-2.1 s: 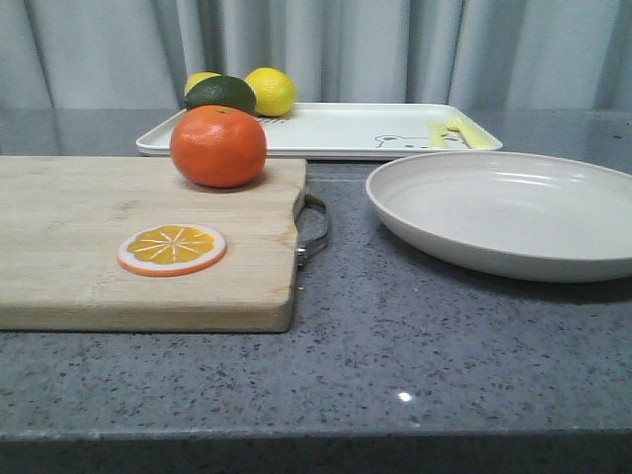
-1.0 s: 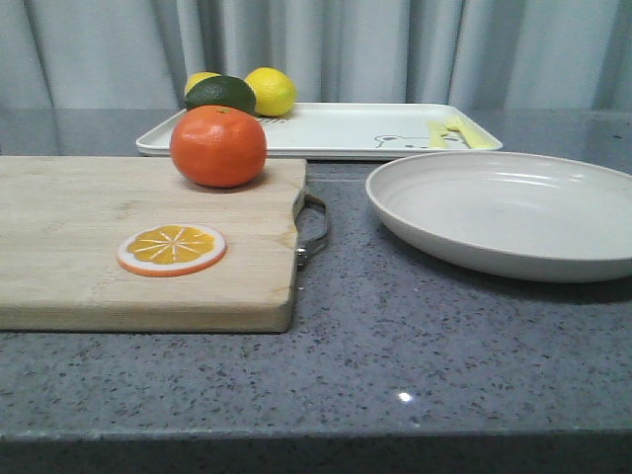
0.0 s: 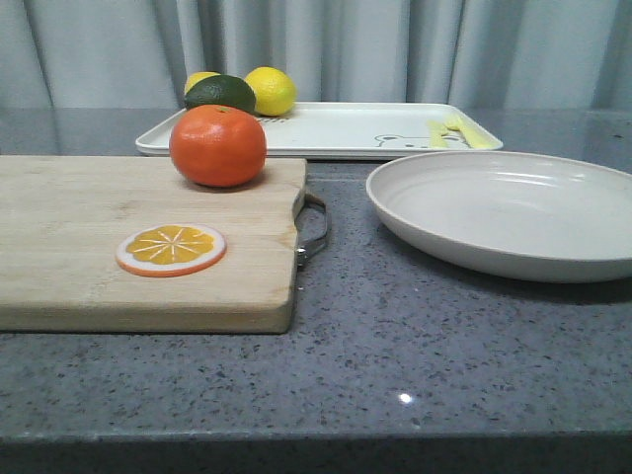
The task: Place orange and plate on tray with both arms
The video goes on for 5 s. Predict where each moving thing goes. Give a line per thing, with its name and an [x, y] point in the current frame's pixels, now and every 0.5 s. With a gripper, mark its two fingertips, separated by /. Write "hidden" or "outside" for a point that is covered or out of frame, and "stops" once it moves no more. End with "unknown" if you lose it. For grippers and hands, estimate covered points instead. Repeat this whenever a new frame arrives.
whole orange: [218, 146] [218, 146] [218, 146] [218, 146] [218, 146] [218, 146] [218, 146] [229, 135] [266, 97] [381, 92] [479, 148]
robot's left gripper: outside outside outside outside outside [130, 28]/[205, 10] [184, 109]/[257, 92] [187, 150]/[254, 140] [210, 134]/[267, 122] [375, 91]/[442, 68] [453, 172]/[526, 157]

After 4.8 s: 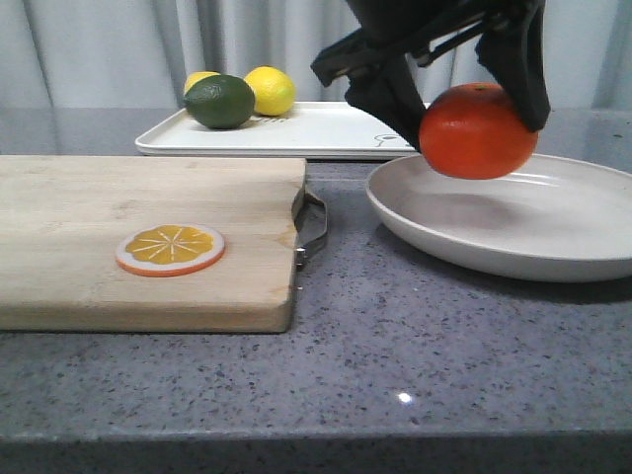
whole orange: [478, 131] [480, 173] [480, 181] stops
robot's left gripper: [443, 140]/[517, 121] [451, 179]/[523, 166] [438, 189]/[531, 177] [446, 161]/[543, 144] [419, 29]/[511, 6] outside outside outside outside stops

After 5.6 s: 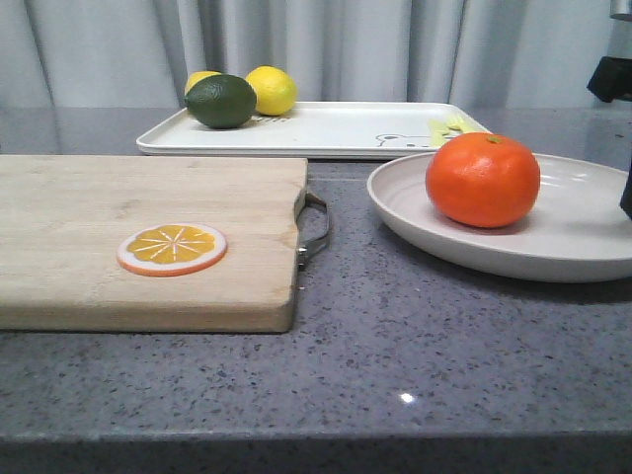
whole orange: [482, 181] [466, 185] [433, 111] [369, 43] [303, 60] [307, 89] [338, 95] [334, 100] [333, 107] stops
round white plate: [519, 214] [511, 219] [483, 143] [408, 73] [331, 82] [333, 107] [362, 110] [360, 115] [358, 122] stops
robot's right gripper: [628, 204]/outside outside [607, 128]/[612, 130] [509, 67]/[513, 69] [418, 77]/[421, 78] [414, 100]/[417, 101] [439, 104]/[442, 105] [433, 117]/[441, 121] [443, 74]/[464, 81] outside outside

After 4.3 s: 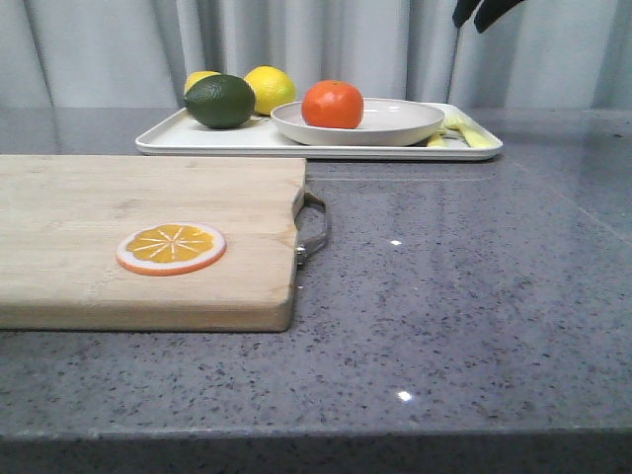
robot's right gripper: [459, 20]/[477, 26] outside outside outside outside outside stops

